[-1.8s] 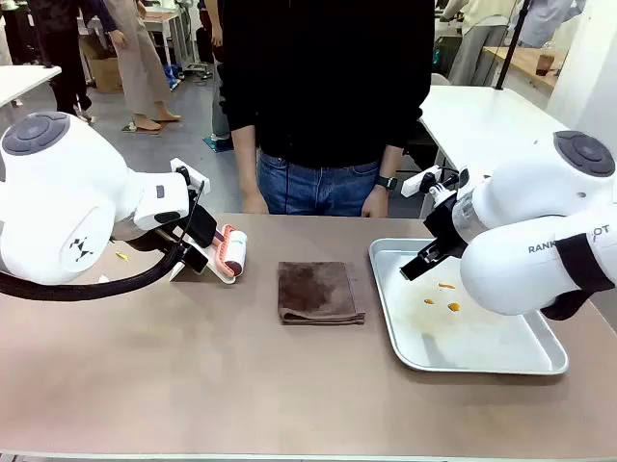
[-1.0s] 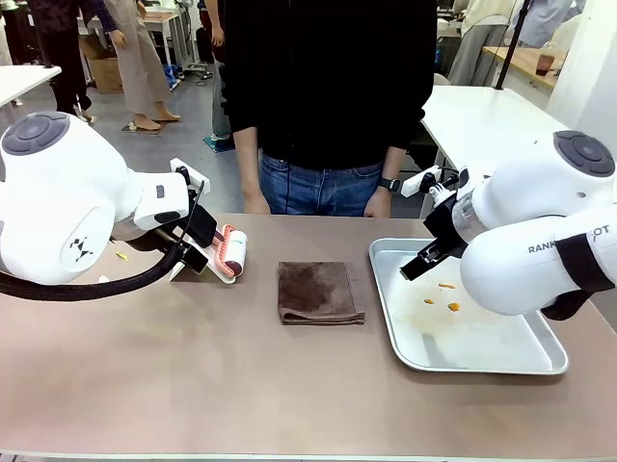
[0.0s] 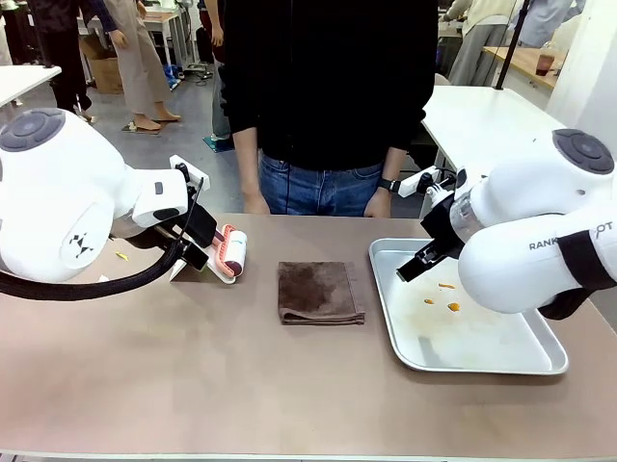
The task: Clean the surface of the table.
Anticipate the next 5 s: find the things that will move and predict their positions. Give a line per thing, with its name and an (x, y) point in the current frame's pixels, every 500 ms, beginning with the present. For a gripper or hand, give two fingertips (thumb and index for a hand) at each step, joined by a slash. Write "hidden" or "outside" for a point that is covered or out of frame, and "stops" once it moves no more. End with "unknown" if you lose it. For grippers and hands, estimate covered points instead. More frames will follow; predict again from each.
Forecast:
robot's left gripper: (202, 269)/(168, 247) (162, 238)/(125, 218) (113, 192)/(82, 191) (12, 168)/(9, 194) outside outside/(3, 211) outside/(0, 213) (50, 158)/(39, 190) (131, 165)/(107, 185) (157, 182)/(131, 193) (170, 188)/(143, 197)
robot's right gripper: (431, 253)/(400, 274) (458, 244)/(422, 257) (521, 207)/(481, 189) outside outside outside outside outside (472, 231)/(447, 223) (400, 243)/(372, 246) (392, 242)/(359, 245)

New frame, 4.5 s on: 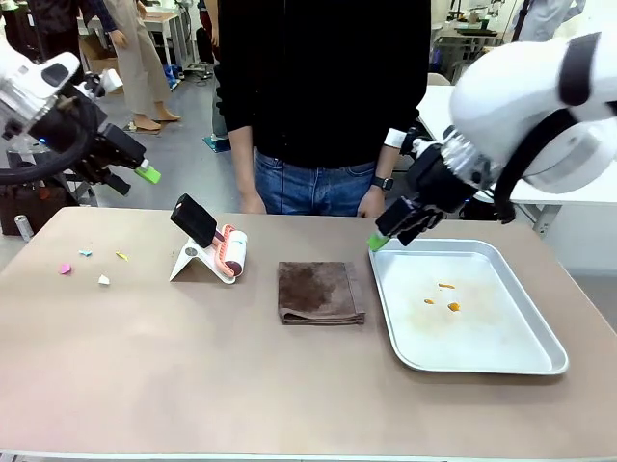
robot's left gripper: (157, 182)/(131, 193) (170, 188)/(143, 197) (190, 204)/(163, 219) (188, 207)/(158, 228) (193, 209)/(161, 229) (204, 205)/(176, 228) (204, 208)/(176, 230) (203, 208)/(175, 230) (198, 220)/(192, 224) stops
robot's right gripper: (400, 243)/(372, 246) (392, 242)/(359, 245) (386, 261)/(349, 260) (369, 269)/(331, 265) (355, 272)/(315, 268) (356, 272)/(316, 270) (363, 282)/(322, 282) (367, 283)/(325, 283) (356, 286)/(336, 286) (354, 289)/(336, 289) (345, 288)/(343, 288)

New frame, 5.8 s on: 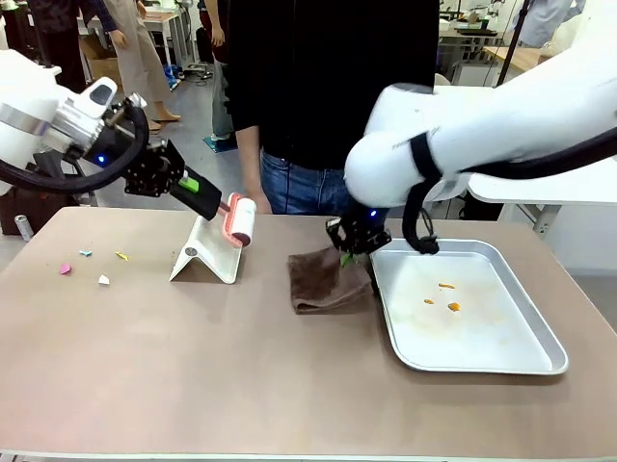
pink lint roller with black handle: (216, 207) (179, 166) (142, 124) (36, 155) (1, 193) (3, 199) stops
brown cloth: (329, 280) (362, 265) (396, 250) (522, 203) (589, 201) (598, 218) stops
hand on the left: (272, 218)/(265, 228) (278, 216)/(271, 227) (284, 214)/(278, 226) (272, 218)/(266, 229) (259, 219)/(253, 230) (260, 220)/(253, 231) (267, 220)/(261, 230) stops
hand on the right: outside outside (383, 214)/(388, 227) (367, 217)/(371, 230) (358, 217)/(363, 229) (360, 217)/(365, 230) (367, 218)/(372, 231) (368, 212)/(371, 224) (360, 195)/(358, 205) (387, 200)/(413, 226) (393, 202)/(426, 232)
robot's left gripper: (198, 190)/(192, 196) (184, 155)/(180, 164) (100, 110)/(103, 123) outside outside outside stops
robot's right gripper: (347, 263)/(344, 263) (340, 216)/(338, 214) (408, 224)/(408, 222) (549, 174)/(552, 171) outside outside stops

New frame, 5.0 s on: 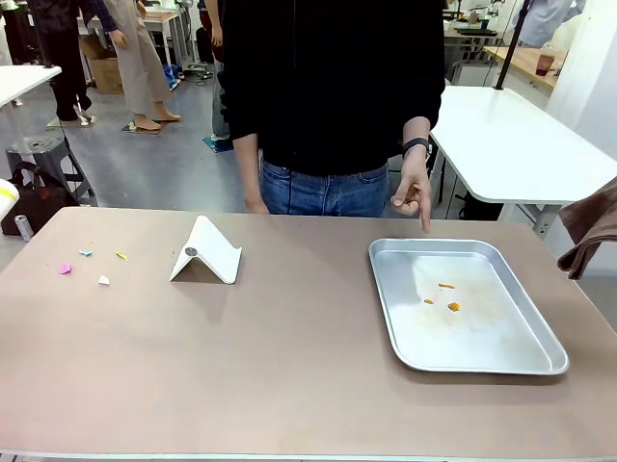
brown cloth: (596, 220) (586, 229) (541, 250) (523, 269) (512, 274) (497, 281) (477, 290) (468, 294) (445, 298) (439, 299) (440, 298)
hand on the left: (270, 220)/(263, 231) (270, 220)/(263, 231) (269, 220)/(262, 231) (268, 220)/(261, 231) (265, 222)/(258, 232) (255, 223)/(248, 233) (250, 226)/(244, 236) (250, 229)/(243, 240) (253, 221)/(246, 232) (269, 220)/(263, 231) (279, 219)/(272, 230)
hand on the right: (393, 202)/(426, 232) (392, 201)/(425, 232) (390, 202)/(422, 232) (390, 202)/(422, 232) (379, 198)/(386, 217) (371, 220)/(378, 232) (368, 224)/(375, 236) (368, 229)/(374, 241) (364, 219)/(369, 231) (374, 220)/(379, 232) (380, 220)/(384, 232)
robot's right gripper: outside outside (555, 231)/(554, 229) (529, 249)/(527, 248) (518, 256)/(516, 255) (494, 266)/(492, 265) (463, 279)/(462, 278) (446, 287)/(444, 286) (421, 293)/(419, 292) (410, 295)/(408, 294) (423, 296)/(421, 296)

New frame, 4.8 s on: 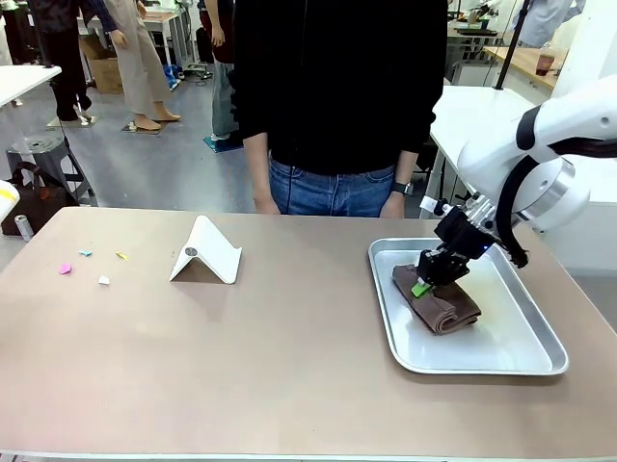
brown cloth: (436, 299) (447, 297) (463, 293) (479, 290) (501, 260) (531, 226) (575, 205) (592, 202) stops
robot's right gripper: (416, 295)/(414, 294) (435, 293)/(433, 293) (467, 288)/(465, 288) (489, 283)/(487, 283) (500, 250)/(498, 248) (549, 200)/(549, 197) (613, 172)/(615, 169) outside stops

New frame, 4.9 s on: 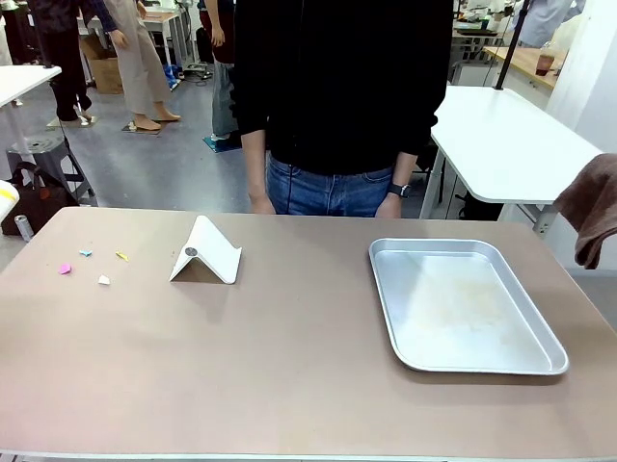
pink lint roller with black handle: (4, 197) (5, 224) (8, 252) (10, 259) (11, 261) (18, 262) (34, 259) (57, 256) (79, 254) (97, 251) (96, 236)
pink paper scrap: (66, 269) (66, 269) (66, 269) (66, 269) (66, 269) (66, 269) hidden hidden hidden (139, 255) hidden
robot's left gripper: outside outside outside outside outside outside outside (20, 243)/(16, 251) (45, 241)/(41, 249) (69, 239)/(65, 247) (73, 232)/(69, 239)

